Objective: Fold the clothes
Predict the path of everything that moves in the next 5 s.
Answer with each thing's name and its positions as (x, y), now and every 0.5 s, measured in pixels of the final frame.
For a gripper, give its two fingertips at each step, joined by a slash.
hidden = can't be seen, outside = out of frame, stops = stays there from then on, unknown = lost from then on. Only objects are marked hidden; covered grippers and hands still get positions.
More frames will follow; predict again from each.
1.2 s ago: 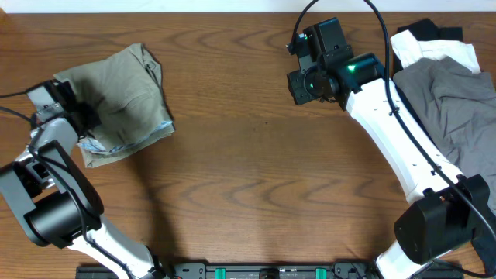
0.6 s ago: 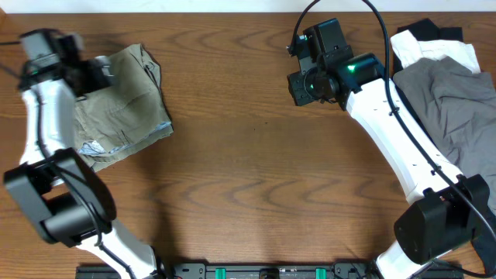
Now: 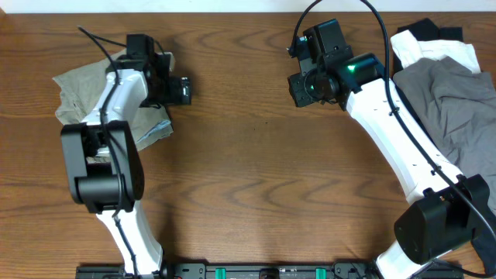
folded khaki shorts: (115, 105) (115, 107) (104, 111) (99, 111) stops
robot's left gripper: (160, 99)/(191, 97) (170, 123)/(185, 122) (145, 131)/(165, 128) (137, 117)/(166, 113) (160, 90)/(197, 90) (165, 108)/(202, 108) (162, 122)/(202, 126) (152, 153)/(194, 159) stops
robot's right gripper: (291, 91)/(307, 85) (291, 92)/(307, 86) (292, 94)/(308, 88) (285, 94)/(313, 85) (312, 62)/(350, 58) (339, 82)/(379, 83) (352, 123)/(394, 125) (363, 169)/(407, 170) (362, 183)/(406, 184) (359, 181)/(402, 179) (350, 159)/(391, 153)

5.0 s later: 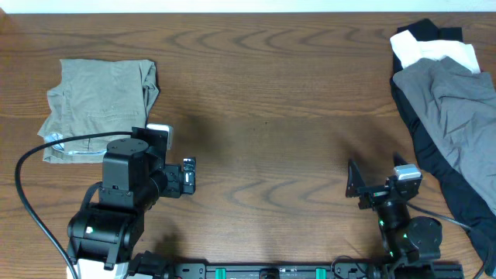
robot's left gripper: (153, 154)/(195, 160) (154, 154)/(195, 160) (154, 154)/(195, 160) (153, 154)/(195, 160) (137, 182)/(179, 184) (134, 169)/(176, 168) (129, 159)/(170, 156) stops

